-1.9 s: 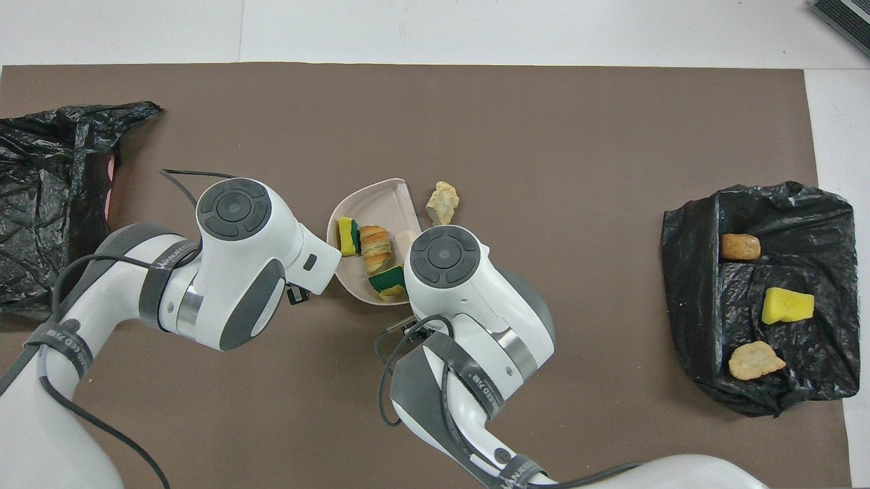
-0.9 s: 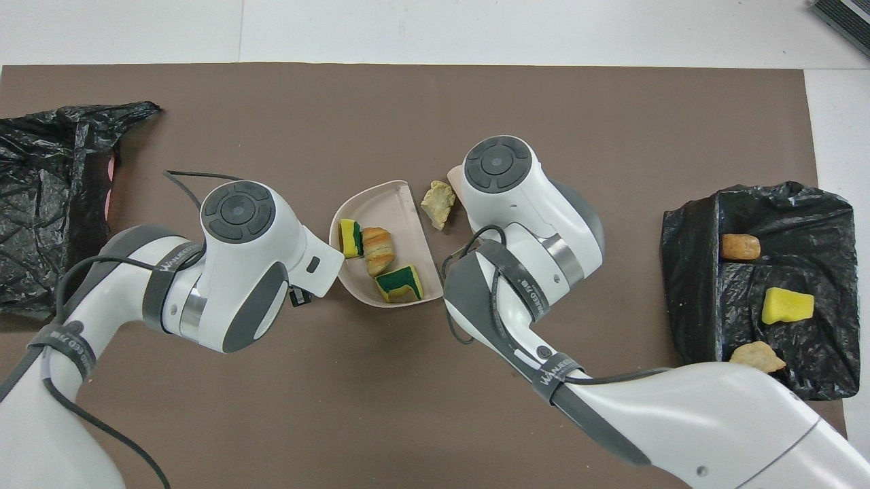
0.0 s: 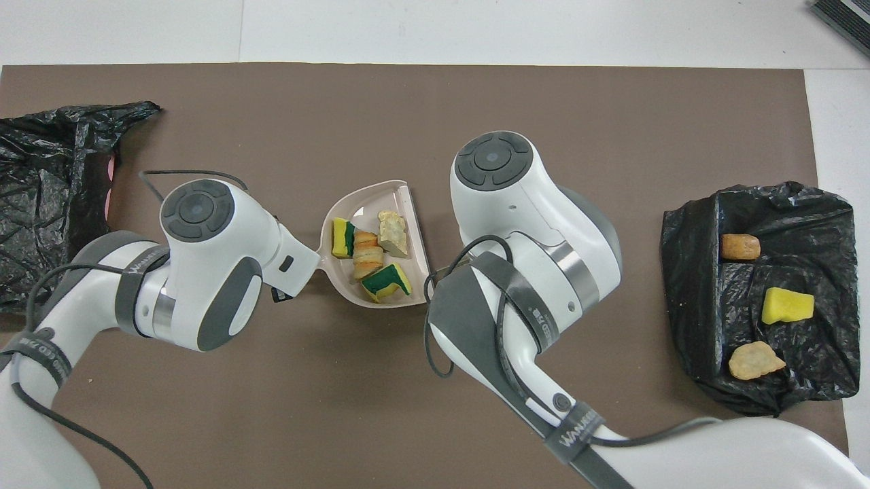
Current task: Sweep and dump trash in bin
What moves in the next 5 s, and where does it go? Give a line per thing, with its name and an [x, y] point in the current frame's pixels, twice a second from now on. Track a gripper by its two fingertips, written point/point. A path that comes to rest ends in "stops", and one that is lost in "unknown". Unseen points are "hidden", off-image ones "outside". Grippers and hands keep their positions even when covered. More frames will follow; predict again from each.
beige dustpan: [360, 247] [309, 215] [237, 192] [92, 229] [16, 244] [4, 214] hidden hidden [64, 192] [131, 201] [235, 190]
beige hand brush: hidden hidden [459, 374] [454, 393] [452, 401] stops
pale bread chunk: [393, 232] [344, 202] [275, 177] [114, 213] [19, 230] hidden [45, 194] [45, 194] hidden hidden hidden
striped croissant piece: [366, 254] [316, 223] [246, 202] [85, 232] hidden hidden [7, 217] [6, 217] hidden hidden hidden
small yellow-green sponge: [343, 238] [290, 207] [218, 184] [72, 206] hidden hidden hidden hidden hidden hidden hidden
green-topped yellow sponge: [386, 283] [335, 255] [267, 234] [101, 268] hidden hidden [3, 264] [2, 252] [1, 250] hidden hidden
robot's left gripper: [286, 271]/[283, 255] [196, 232]/[193, 215] [75, 218]/[76, 199] outside outside outside outside outside outside [71, 262]/[57, 247] [201, 256]/[185, 247]
robot's right gripper: [518, 295]/[503, 300] [480, 382]/[463, 383] [478, 428]/[462, 428] [465, 431]/[450, 432] [463, 424]/[448, 426] [476, 387]/[428, 390] [534, 278]/[479, 279] [613, 220]/[555, 217] [748, 210]/[678, 206] [817, 257]/[737, 254] [820, 261]/[741, 257]

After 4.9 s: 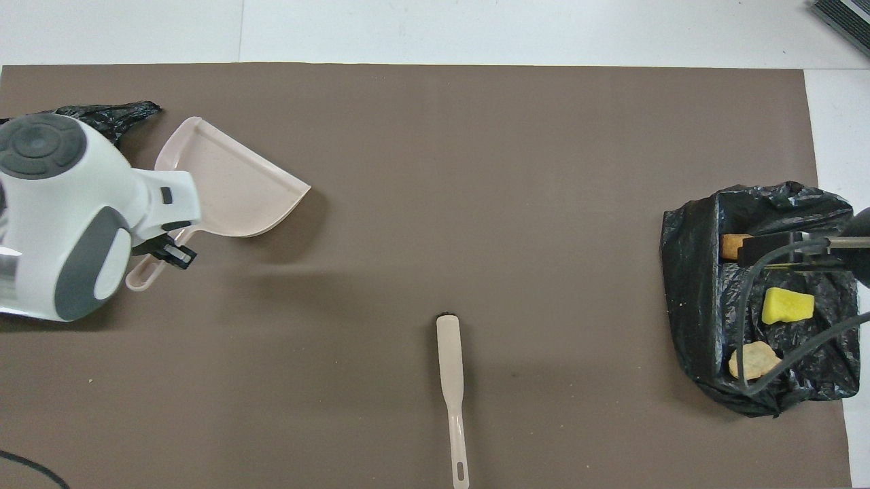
beige dustpan: [223, 190] [323, 185] [388, 194] [436, 201] stops
robot's left gripper: [182, 257]/[166, 248] [293, 253]/[277, 246] [395, 260]/[379, 256] [443, 256]/[427, 255] [448, 251]/[431, 251] [453, 246]/[430, 248] [426, 205]/[373, 217] [316, 171]/[260, 181] [185, 180]/[124, 180] [96, 221]/[21, 213] [96, 230]/[22, 222]
robot's right gripper: [822, 261]/[743, 256] [847, 278]/[765, 272] [855, 278]/[771, 272] [863, 287]/[779, 280] stops

